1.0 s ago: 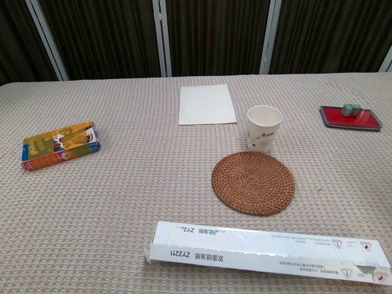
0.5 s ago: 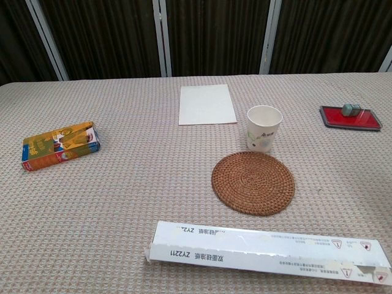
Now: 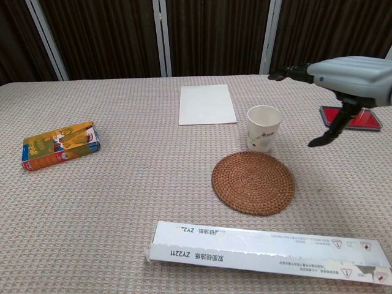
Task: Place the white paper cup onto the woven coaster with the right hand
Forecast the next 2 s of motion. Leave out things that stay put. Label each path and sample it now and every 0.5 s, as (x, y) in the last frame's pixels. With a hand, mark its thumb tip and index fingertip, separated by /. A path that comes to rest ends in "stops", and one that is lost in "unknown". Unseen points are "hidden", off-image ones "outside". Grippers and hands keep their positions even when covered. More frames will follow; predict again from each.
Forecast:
white paper cup: (263, 128) (263, 129) (263, 126) (256, 131) (248, 151)
right robot hand: (309, 145)/(268, 78) (281, 144)/(250, 90) (268, 132)/(246, 99) (261, 134)/(239, 104) (254, 154)/(226, 123)

